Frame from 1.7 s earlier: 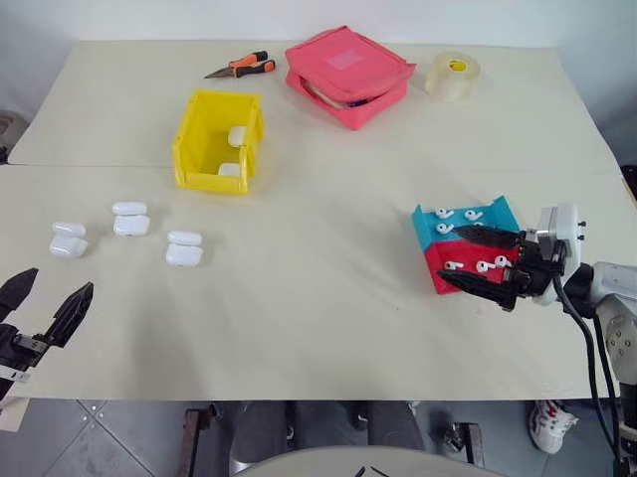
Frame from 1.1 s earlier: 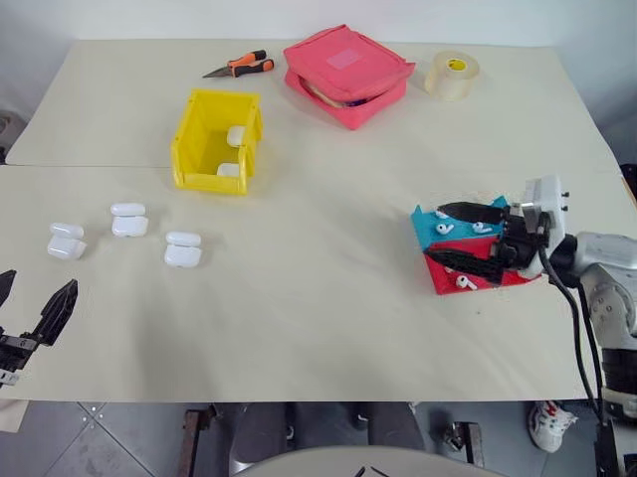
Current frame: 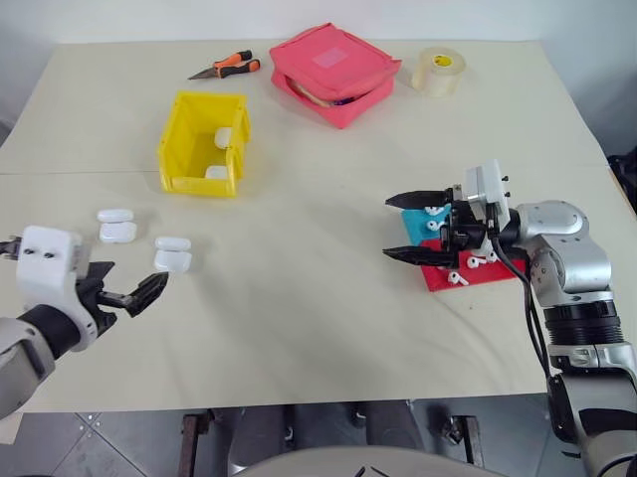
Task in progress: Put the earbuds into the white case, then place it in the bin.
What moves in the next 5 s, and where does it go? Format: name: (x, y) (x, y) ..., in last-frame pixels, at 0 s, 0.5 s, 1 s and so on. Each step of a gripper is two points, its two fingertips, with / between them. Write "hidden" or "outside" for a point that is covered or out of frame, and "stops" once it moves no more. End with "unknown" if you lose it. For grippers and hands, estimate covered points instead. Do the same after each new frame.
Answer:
white earbud charging case: (173, 254) (172, 254) (171, 254) (173, 253) (176, 251) (228, 220) (327, 191) (387, 232) (403, 217) (407, 267) (408, 274)
white earbud: (475, 261) hidden hidden hidden hidden hidden (484, 266) (489, 266) stops
white earbud: (434, 226) (434, 225) (433, 225) (434, 225) (437, 225) (440, 226) (445, 228) stops
red and teal tray: (466, 242) (465, 242) (465, 242) (466, 243) (468, 243) (471, 244) (474, 245) stops
left gripper: (113, 263)/(168, 272) (131, 260)/(180, 266) (148, 256)/(192, 260) (156, 258)/(196, 262) (160, 256)/(197, 260) (214, 221)/(247, 235) (318, 183)/(343, 217) (384, 218)/(394, 259) (399, 207)/(412, 245) (404, 251)/(415, 296) (404, 258)/(417, 303)
right gripper: (385, 202)/(382, 251) (387, 208)/(384, 257) (388, 213)/(386, 262) (388, 216)/(386, 264) (388, 216)/(385, 264) (403, 215)/(397, 265) (441, 230)/(425, 280) (478, 269)/(454, 315) (486, 260)/(461, 302) (499, 263)/(482, 293) (492, 254)/(483, 281)

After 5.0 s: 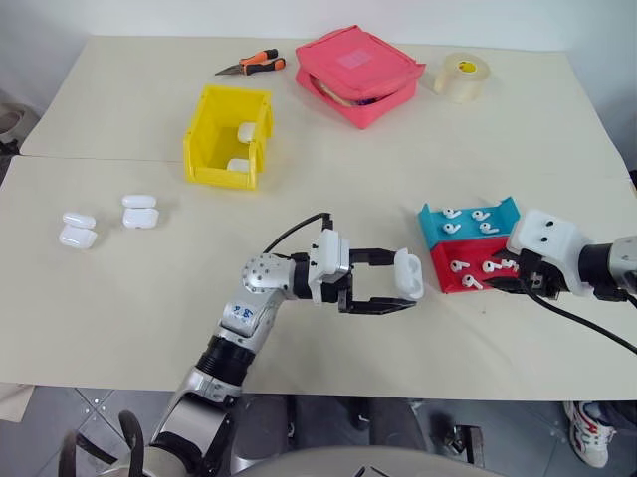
white earbud charging case: (408, 274) (407, 279) (406, 283) (406, 286) (407, 292) (401, 286) (390, 276) (383, 274) (381, 272) (380, 271) (379, 265)
white earbud: (490, 266) (490, 266) (490, 266) (490, 265) (488, 257) (459, 247) (418, 249) (395, 252) (389, 254) stops
left gripper: (404, 258)/(417, 303) (404, 262)/(417, 308) (403, 265)/(416, 312) (403, 267)/(416, 315) (404, 273)/(415, 320) (398, 267)/(409, 316) (388, 258)/(397, 306) (382, 255)/(391, 304) (381, 254)/(390, 303) (380, 252)/(389, 301) (379, 247)/(389, 294)
right gripper: (492, 254)/(483, 281) (490, 253)/(483, 279) (488, 252)/(483, 277) (486, 255)/(483, 273) (483, 250)/(480, 263) (455, 240)/(450, 253) (416, 241)/(410, 255) (393, 243)/(386, 257) (389, 244)/(382, 260) (393, 248)/(386, 266) (400, 245)/(393, 265)

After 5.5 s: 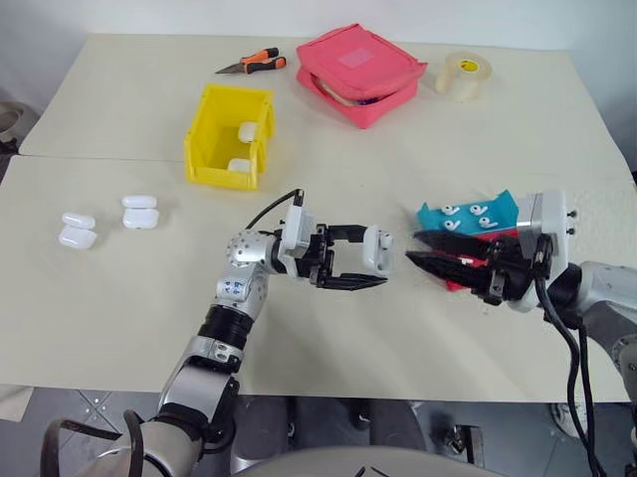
white earbud charging case: (377, 251) (368, 241) (370, 243) (368, 241) (366, 237) (361, 235) (357, 233) stops
white earbud: (385, 241) (374, 231) (375, 233) (373, 230) (370, 225) (363, 223) (359, 221) stops
left gripper: (375, 235)/(387, 279) (364, 228)/(380, 269) (365, 231)/(383, 271) (363, 228)/(381, 268) (361, 225)/(379, 263) (354, 223)/(375, 260) (350, 222)/(373, 258) stops
right gripper: (413, 235)/(405, 253) (463, 199)/(450, 220) (492, 208)/(472, 238) (547, 222)/(515, 260) (539, 200)/(509, 234) (486, 181)/(467, 212) (466, 189)/(454, 218) (459, 194)/(449, 222) (453, 199)/(444, 224) (450, 205)/(442, 228) (446, 210)/(440, 232)

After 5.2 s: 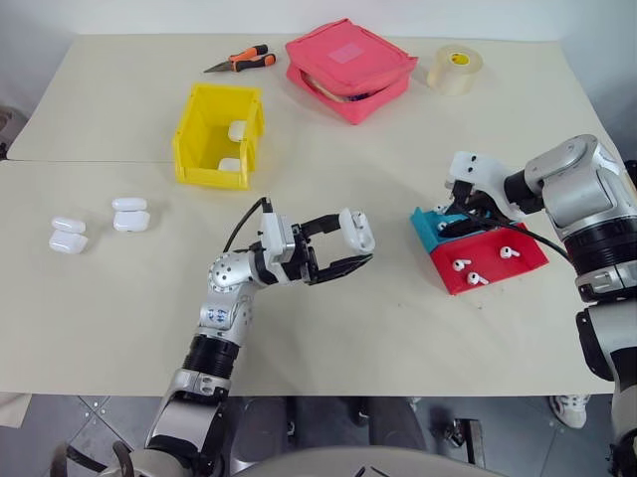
white earbud charging case: (356, 232) (356, 232) (358, 232) (362, 236) (371, 239) (371, 236) (372, 235) (373, 233) (374, 234) stops
white earbud: (358, 220) (358, 220) (360, 220) (367, 225) (378, 229) (377, 226) (379, 224) (381, 222) (381, 223) stops
white earbud: (444, 226) (443, 222) (447, 214) (437, 213) (403, 225) (391, 241) (385, 246) (378, 251) (381, 250) (384, 244) (380, 249)
left gripper: (349, 221)/(372, 256) (349, 221)/(372, 256) (351, 221)/(373, 257) (356, 223)/(376, 262) (367, 224)/(382, 267) (367, 220)/(380, 264) (368, 219)/(381, 263) (369, 217)/(381, 262) (369, 218)/(383, 262) (369, 221)/(385, 264) (369, 224)/(383, 266)
right gripper: (445, 213)/(439, 234) (443, 215)/(440, 230) (448, 208)/(444, 220) (442, 210)/(435, 220) (408, 221)/(399, 232) (397, 240)/(386, 249) (390, 245)/(380, 254) (384, 250)/(374, 259) (386, 248)/(376, 257) (390, 242)/(380, 251) (385, 247)/(375, 256)

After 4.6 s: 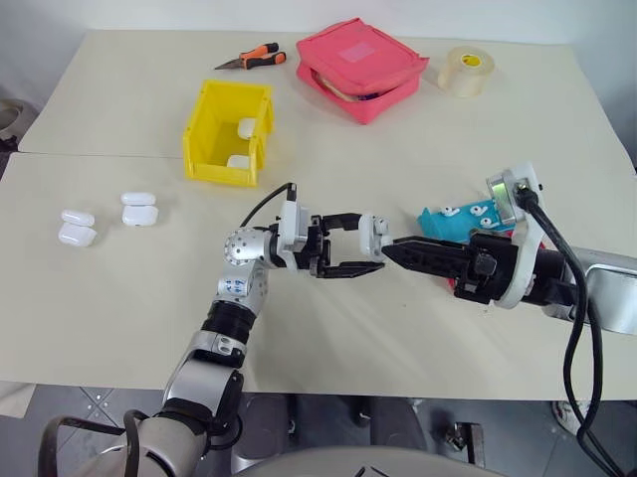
white earbud charging case: (374, 236) (372, 239) (371, 243) (374, 245) (370, 236) (357, 218) (359, 219) (361, 224) (356, 224) (354, 227) (353, 231)
white earbud: (381, 227) (379, 229) (378, 233) (380, 234) (376, 225) (361, 208) (363, 208) (365, 213) (359, 213) (358, 215) (356, 219)
white earbud: (385, 242) (379, 250) (377, 252) (360, 286) (316, 350) (289, 364) (288, 364) (288, 364) (287, 363) stops
white earbud: (479, 211) hidden hidden hidden (478, 211) (480, 211) (478, 210) (478, 210) (474, 208) (470, 207) (467, 205)
left gripper: (369, 222)/(385, 264) (369, 225)/(383, 267) (368, 228)/(381, 270) (371, 228)/(382, 271) (366, 221)/(380, 263) (351, 206)/(369, 243) (353, 206)/(372, 244) (355, 211)/(374, 249) (350, 210)/(369, 249) (348, 213)/(368, 252) (346, 217)/(367, 256)
right gripper: (391, 241)/(381, 249) (384, 248)/(374, 256) (382, 250)/(372, 258) (384, 247)/(376, 254) (401, 241)/(391, 249) (444, 224)/(423, 244) (503, 200)/(480, 232) (517, 196)/(499, 229) (516, 197)/(502, 225) (478, 183)/(469, 207) (467, 185)/(462, 207)

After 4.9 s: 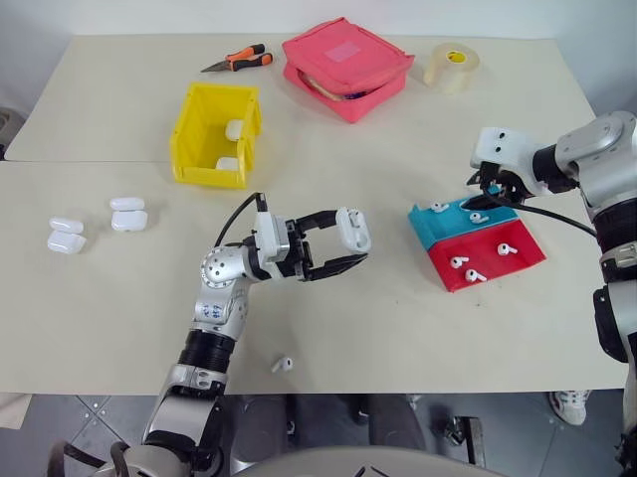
white earbud: (467, 205) (467, 205) (462, 203) (459, 200) (456, 197) (451, 193) (457, 210) (449, 210) stops
right gripper: (467, 184)/(462, 206) (467, 190)/(463, 213) (464, 192)/(461, 213) (461, 192)/(458, 208) (458, 193)/(455, 203) (453, 190)/(452, 199) (463, 206)/(459, 217) (455, 206)/(451, 217) (454, 203)/(451, 216) (453, 199)/(450, 215) (450, 197)/(449, 215)

